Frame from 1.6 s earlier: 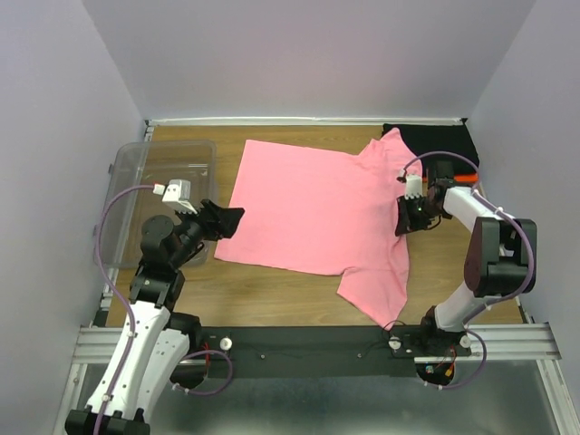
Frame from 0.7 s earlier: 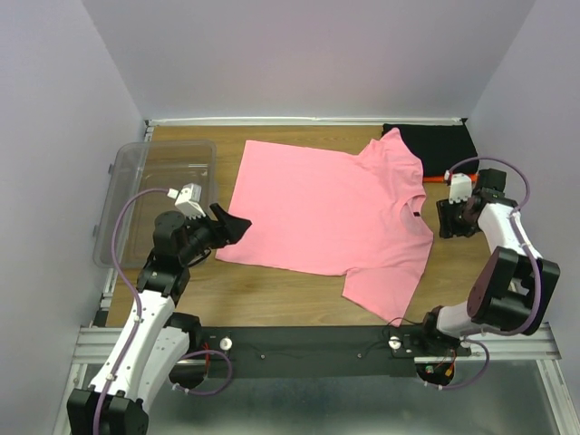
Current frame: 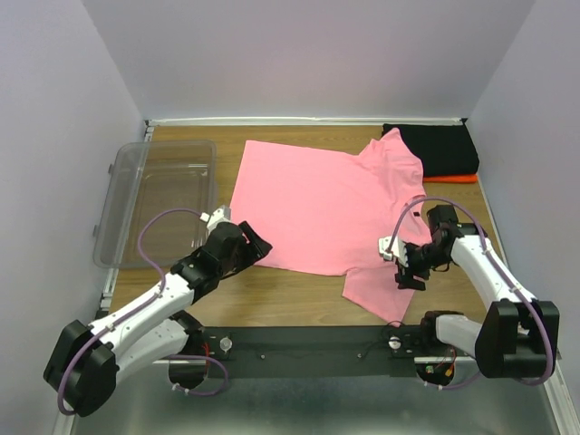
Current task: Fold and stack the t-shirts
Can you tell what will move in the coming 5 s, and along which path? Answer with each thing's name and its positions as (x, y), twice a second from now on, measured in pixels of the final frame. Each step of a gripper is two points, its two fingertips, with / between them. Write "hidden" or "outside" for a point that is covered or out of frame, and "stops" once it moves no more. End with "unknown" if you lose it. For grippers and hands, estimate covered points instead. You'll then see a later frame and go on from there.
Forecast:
pink t-shirt: (334, 217) (336, 219) (337, 222) (345, 225) (353, 227) (353, 230) (353, 231) (353, 231) (354, 232) (354, 238) (355, 244)
robot's left gripper: (254, 254)/(270, 246) (249, 257)/(266, 248) (248, 254)/(265, 244) (253, 254)/(270, 246) (264, 250)/(281, 246) (263, 256)/(280, 252) (253, 277)/(268, 269) (258, 261)/(277, 258) (238, 258)/(257, 253) (254, 265)/(254, 265) (254, 278)/(254, 278)
robot's right gripper: (398, 287)/(396, 265) (408, 286)/(405, 268) (419, 278)/(419, 278) (437, 286)/(437, 286) (420, 246)/(420, 223) (410, 213)/(423, 207) (419, 218)/(433, 218) (422, 222)/(437, 221) (422, 226)/(436, 225) (430, 228)/(431, 228) (447, 242)/(447, 242)

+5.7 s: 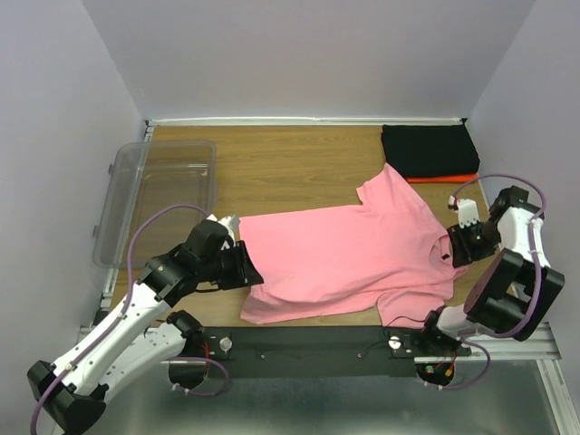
robot's left gripper: (255, 282)/(263, 281) (254, 240)/(275, 236) (236, 220)/(250, 215) (234, 217)/(246, 214) (236, 217)/(243, 215) (238, 217)/(243, 216) (234, 212)/(241, 210) (235, 228)/(240, 227) (239, 220)/(245, 219) (242, 219)/(242, 219) (245, 215)/(245, 215)
robot's right gripper: (454, 265)/(465, 261) (423, 216)/(431, 211) (400, 185)/(407, 181) (396, 183)/(403, 180) (395, 180)/(401, 177) (393, 173)/(399, 170) (392, 174)/(398, 171) (391, 175)/(398, 171) (391, 176)/(398, 173) (392, 176)/(398, 173) (388, 171)/(396, 167)

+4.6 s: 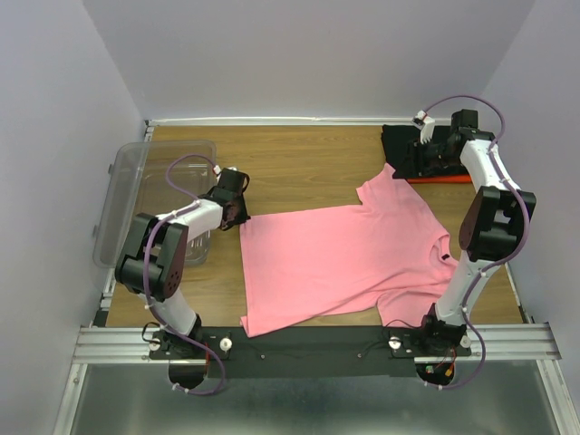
pink t-shirt: (354, 258) (354, 258) (354, 258) (354, 258) (354, 258) (354, 258) (354, 257) (352, 248) (337, 207) (338, 161) (353, 177)
robot's left gripper: (242, 219)/(242, 219) (246, 215)/(246, 215) (247, 214)/(247, 214) (247, 214)/(247, 214) (247, 214)/(247, 214) (247, 214)/(247, 214) (247, 214)/(247, 214) (247, 207)/(247, 207) (238, 153)/(238, 153) (138, 88)/(138, 88) (99, 108)/(99, 108)
robot's right gripper: (392, 176)/(399, 173) (385, 167)/(393, 163) (384, 166)/(392, 163) (385, 166)/(390, 165) (387, 166)/(389, 165) (387, 165)/(387, 165) (386, 163)/(386, 163) (387, 161)/(387, 161) (425, 96)/(425, 96) (564, 4)/(564, 4) outside

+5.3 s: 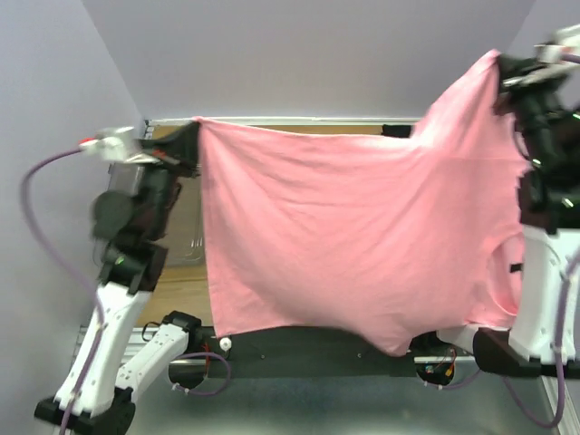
pink t-shirt: (376, 224) (332, 254) (329, 244) (326, 236) (326, 236) (325, 236) (324, 236) (324, 238) stops
robot's left gripper: (195, 120)/(195, 120) (245, 166)/(245, 166) (245, 155)/(245, 155) (244, 150)/(244, 150) (237, 154)/(237, 154) (232, 159)/(232, 159) (230, 159)/(230, 159) (229, 164)/(229, 164) stops
robot's right gripper: (499, 55)/(499, 55) (401, 157)/(401, 157) (399, 133)/(399, 133) (401, 136)/(401, 136) (407, 144)/(407, 144) (415, 155)/(415, 155) (419, 162)/(419, 162) (421, 166)/(421, 166) (421, 172)/(421, 172) (421, 175)/(421, 175) (422, 179)/(422, 179)

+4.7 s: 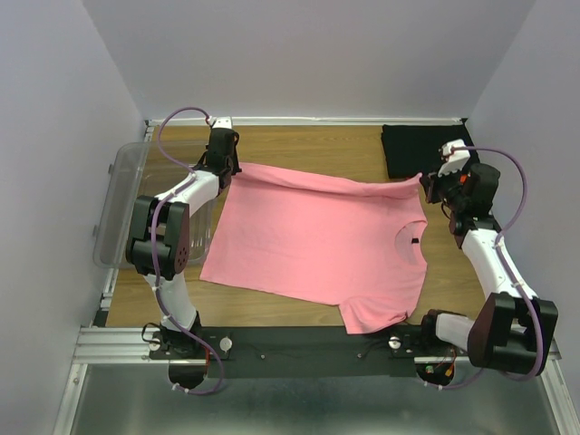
robot's left gripper: (228, 163)/(228, 163) (228, 163)/(228, 163) (227, 163)/(227, 163) (226, 167)/(226, 167) (226, 170)/(226, 170) (215, 155)/(231, 154) (192, 144)/(215, 142) (184, 160)/(208, 159) (180, 172)/(205, 171) stops
robot's right gripper: (421, 178)/(421, 178) (423, 180)/(423, 180) (422, 183)/(422, 183) (421, 186)/(421, 186) (419, 190)/(419, 190) (417, 192)/(417, 192) (414, 200)/(414, 200) (413, 206)/(413, 206) (408, 213)/(408, 213) (405, 217)/(405, 217) (398, 231)/(400, 228)

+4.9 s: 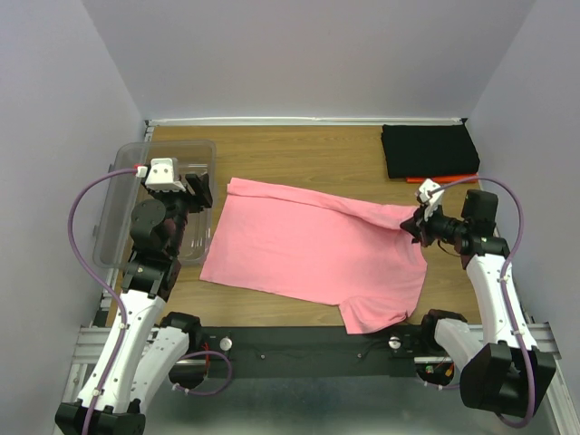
robot's right gripper: (401, 224)/(401, 224) (395, 233)/(403, 221) (383, 221)/(391, 218) (378, 222)/(386, 220) (388, 215)/(399, 212) (402, 219)/(408, 218) (411, 222)/(416, 222) (397, 204)/(406, 201) (378, 209)/(386, 207) (374, 216)/(381, 214) (374, 217)/(376, 216)

